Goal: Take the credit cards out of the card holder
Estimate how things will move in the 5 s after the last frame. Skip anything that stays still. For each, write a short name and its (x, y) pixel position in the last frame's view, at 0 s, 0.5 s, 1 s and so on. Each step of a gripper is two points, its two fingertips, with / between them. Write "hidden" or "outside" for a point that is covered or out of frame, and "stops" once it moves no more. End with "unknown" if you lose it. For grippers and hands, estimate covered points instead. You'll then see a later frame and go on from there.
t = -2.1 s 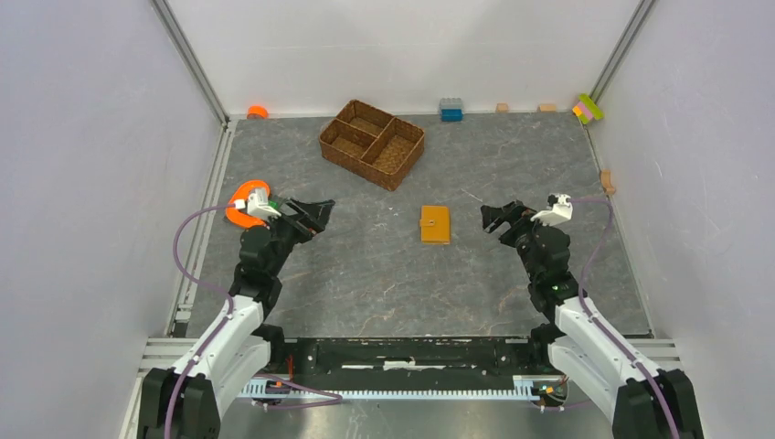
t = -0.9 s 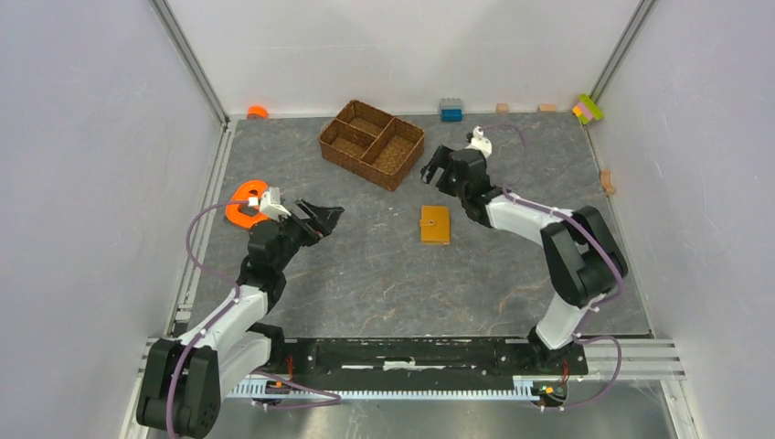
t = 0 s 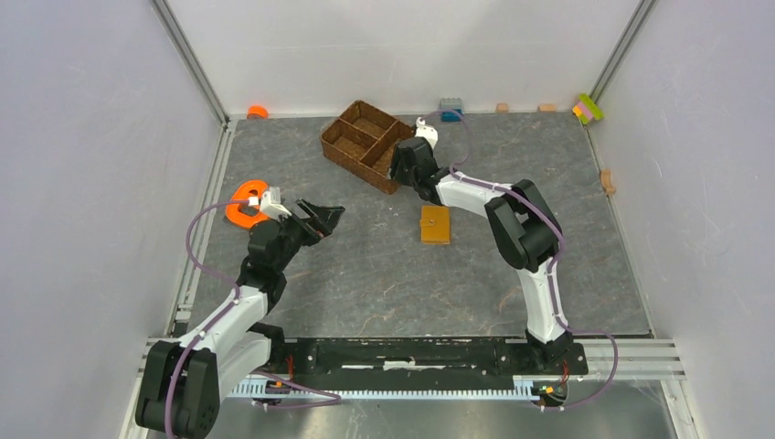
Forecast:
brown wicker basket: (372, 146) (356, 197) (356, 205) stops
robot's left gripper: (323, 217)/(340, 208) (323, 218)/(340, 208) (333, 215)/(353, 208) (388, 222)/(410, 229) (391, 229)/(415, 237) (381, 222)/(406, 228) (381, 222)/(405, 228) (382, 224)/(406, 230) (378, 224)/(402, 228) (369, 219)/(394, 221) (369, 219)/(393, 221)
robot's right gripper: (393, 169)/(410, 172) (408, 192)/(409, 192) (401, 204)/(427, 196) (448, 228)/(479, 222) (441, 230)/(466, 227) (432, 229)/(454, 228) (438, 223)/(439, 223) (434, 226)/(454, 224) (420, 230)/(449, 224) (414, 235)/(443, 227) (421, 229)/(441, 224)

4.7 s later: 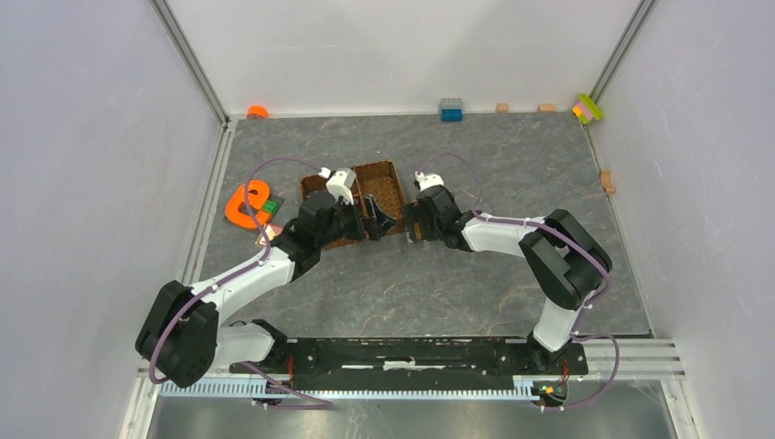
orange card holder: (423, 223) (433, 225) (432, 223) (423, 235) (421, 241) (422, 240) (419, 236) (412, 230) (404, 229) stops
robot's left gripper: (369, 219)/(393, 221) (370, 220)/(394, 223) (386, 225)/(406, 230) (385, 228)/(405, 231) (393, 235)/(413, 238) (394, 249)/(412, 250) (403, 255)/(403, 255) (400, 235)/(400, 235) (400, 232)/(400, 232) (395, 230)/(395, 230) (402, 230)/(402, 230)
robot's right gripper: (412, 231)/(441, 223) (433, 231)/(451, 227) (432, 222)/(445, 219) (416, 236)/(444, 225) (435, 231)/(455, 229) (432, 240)/(444, 240) (437, 239)/(437, 239) (431, 233)/(451, 231) (420, 234)/(440, 219) (410, 257)/(429, 230) (405, 256)/(427, 227)

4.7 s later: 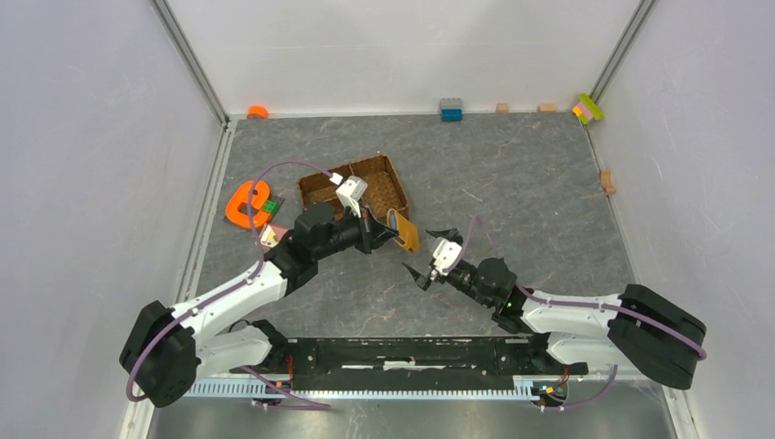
robot's left gripper: (397, 231)/(397, 231) (405, 233)/(405, 233) (396, 226)/(408, 233) (385, 218)/(403, 227) (395, 224)/(405, 233) (404, 233)/(405, 235) (406, 237)/(408, 239) (406, 228)/(408, 230) stops
robot's right gripper: (404, 261)/(425, 231) (409, 247)/(423, 231) (421, 236)/(421, 236) (409, 239)/(409, 239) (405, 247)/(405, 247) (411, 248)/(423, 226) (402, 252)/(423, 228) (414, 236)/(444, 220) (447, 222)/(482, 217) (414, 249)/(438, 227) (423, 236)/(432, 229)

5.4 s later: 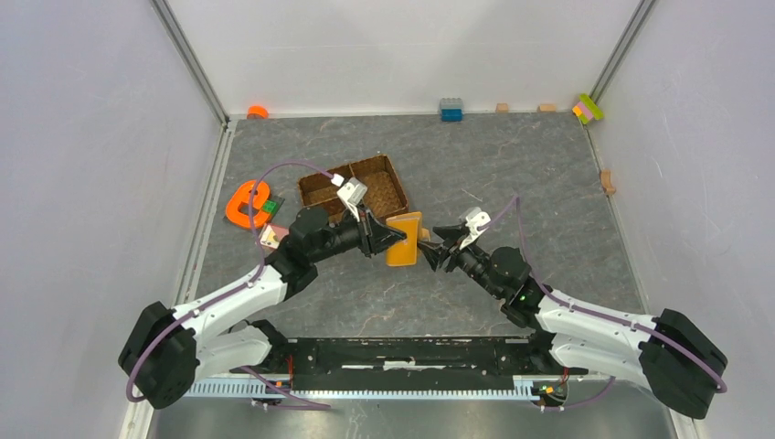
orange card holder: (403, 239) (404, 238) (403, 241) (407, 241) (409, 241) (413, 241) (422, 245) stops
robot's left gripper: (403, 231)/(404, 233) (405, 230)/(406, 232) (403, 228)/(407, 234) (383, 224)/(406, 232) (387, 227)/(409, 235) (396, 231)/(402, 233) (411, 243)/(415, 244) stops
robot's right gripper: (417, 240)/(432, 228) (417, 240)/(428, 227) (417, 240)/(417, 240) (421, 241)/(421, 241) (420, 242)/(420, 242) (424, 239)/(424, 239) (429, 250)/(429, 250) (420, 253)/(436, 248) (420, 254)/(436, 249) (424, 251)/(435, 248) (430, 244)/(451, 239)

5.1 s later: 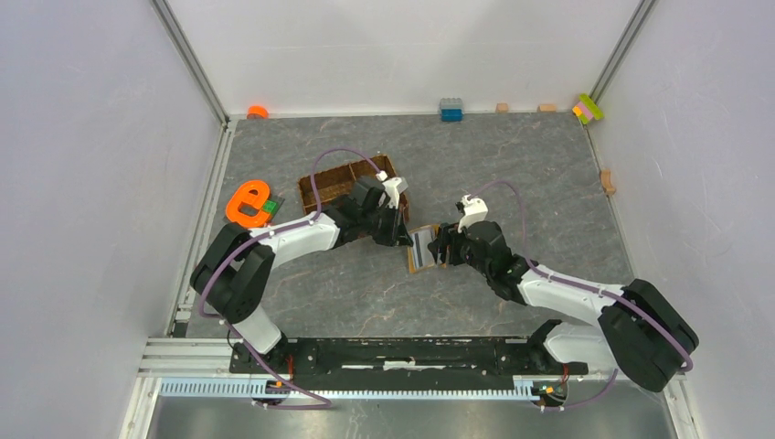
orange card holder: (425, 247) (427, 248) (428, 249) (426, 249) (425, 252) (427, 251) (435, 242) (431, 239) (422, 229) stops
robot's left gripper: (411, 244)/(411, 244) (411, 244)/(411, 244) (411, 244)/(411, 244) (407, 244)/(411, 245) (408, 246)/(422, 249) (410, 250)/(423, 252) (417, 248)/(426, 251) (419, 245)/(420, 246) (411, 237)/(412, 237) stops
robot's right gripper: (431, 244)/(452, 239) (440, 243)/(450, 241) (435, 248)/(443, 245) (435, 252)/(436, 252) (435, 256)/(436, 256) (438, 255)/(439, 255) (448, 248)/(448, 248) (440, 246)/(444, 245) (441, 243)/(448, 241) (442, 242)/(444, 241) (440, 245)/(441, 245)

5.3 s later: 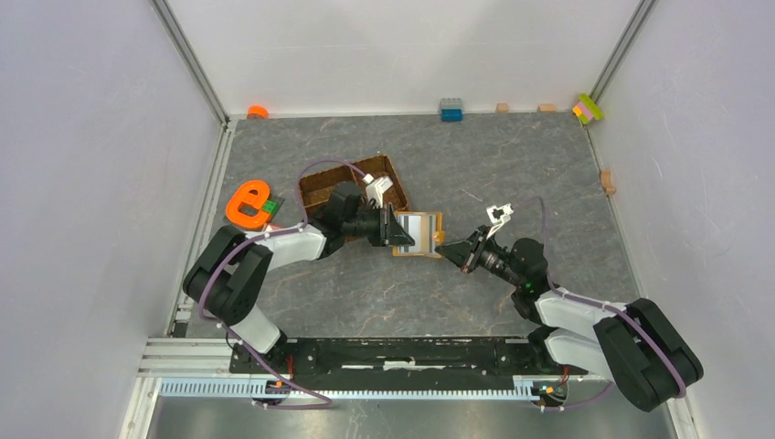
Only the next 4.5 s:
robot's left gripper: (412, 243)/(413, 243) (414, 245)/(415, 245) (415, 245)/(415, 246) (415, 245)/(416, 245) (417, 247)/(417, 247) (418, 249)/(419, 249) (424, 251)/(425, 251) (427, 250)/(428, 250) stops

